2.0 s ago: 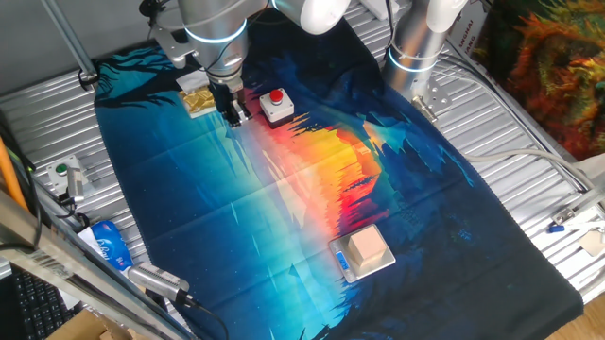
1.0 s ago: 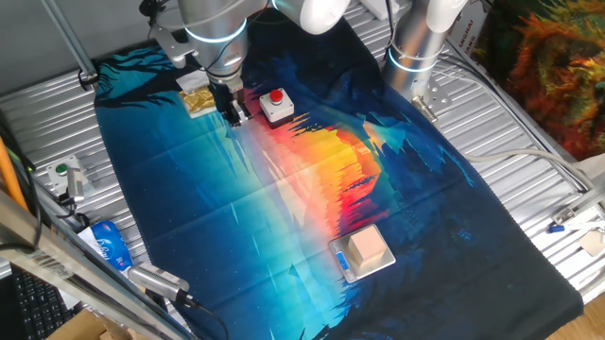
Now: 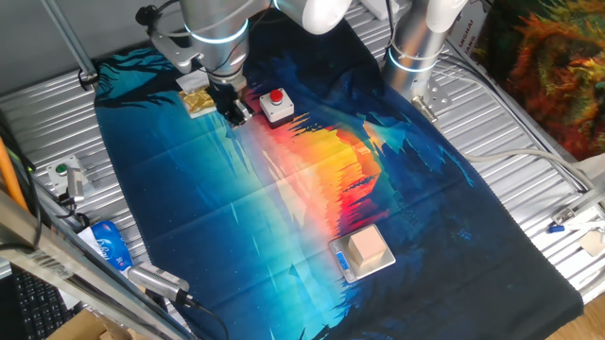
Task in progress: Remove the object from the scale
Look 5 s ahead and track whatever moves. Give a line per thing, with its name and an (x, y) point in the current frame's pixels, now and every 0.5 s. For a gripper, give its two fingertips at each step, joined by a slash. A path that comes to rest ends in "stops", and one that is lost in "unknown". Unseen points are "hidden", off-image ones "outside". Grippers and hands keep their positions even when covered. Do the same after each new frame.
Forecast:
gripper: (232, 124)/(232, 124) (232, 125)/(232, 125) (232, 125)/(232, 125) (232, 125)/(232, 125) (245, 122)/(245, 122) (280, 148)/(280, 148) (309, 184)/(307, 182) (338, 224)/(333, 217) (359, 262)/(342, 233) (364, 259)/(343, 222) (365, 258)/(344, 223)

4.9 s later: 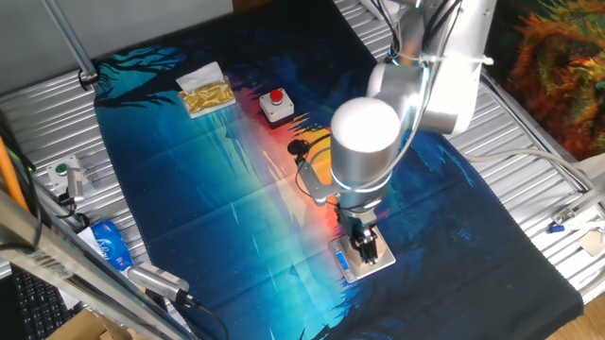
gripper: (365, 258)/(344, 223) (363, 259)/(346, 226) (359, 252)/(349, 229) (360, 249)/(351, 229) (363, 253)/(349, 224) (362, 254)/(347, 224) (361, 254)/(348, 223) (360, 256)/(347, 226) (360, 257)/(348, 227) (358, 253)/(349, 231) (358, 241)/(348, 219)

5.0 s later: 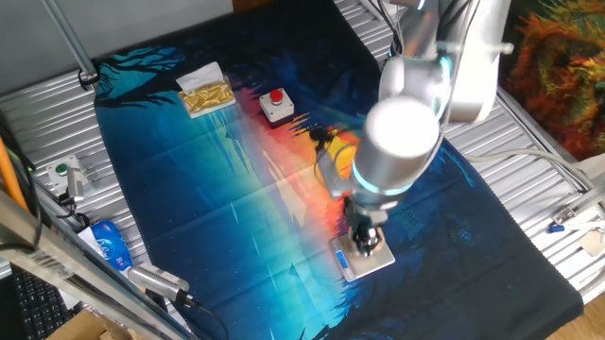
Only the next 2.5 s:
wooden block: (366, 241) (345, 225) (325, 208) (320, 207) (319, 209) (318, 212)
gripper: (358, 246)/(349, 224) (337, 225)/(327, 203) (315, 209)/(305, 189) (311, 216)/(302, 196) (312, 218)/(300, 197) (315, 224)/(295, 191)

